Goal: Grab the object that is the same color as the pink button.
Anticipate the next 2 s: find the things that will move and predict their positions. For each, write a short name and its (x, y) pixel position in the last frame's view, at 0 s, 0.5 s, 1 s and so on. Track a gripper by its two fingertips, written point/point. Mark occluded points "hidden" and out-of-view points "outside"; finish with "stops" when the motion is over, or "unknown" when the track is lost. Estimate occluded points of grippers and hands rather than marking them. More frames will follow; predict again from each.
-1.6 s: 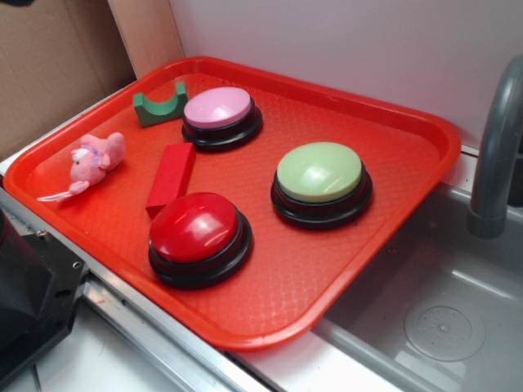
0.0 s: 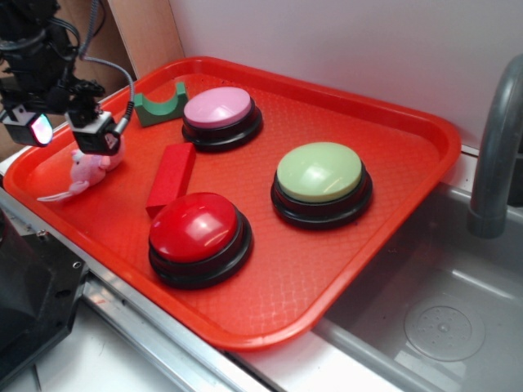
pink plush bunny: (93, 163) (90, 163) (86, 165) (84, 157) (83, 131)
robot's right gripper: (49, 142)/(104, 148) (66, 157)/(118, 161) (72, 170)/(116, 170) (79, 168)/(112, 169) (93, 115)/(127, 117)

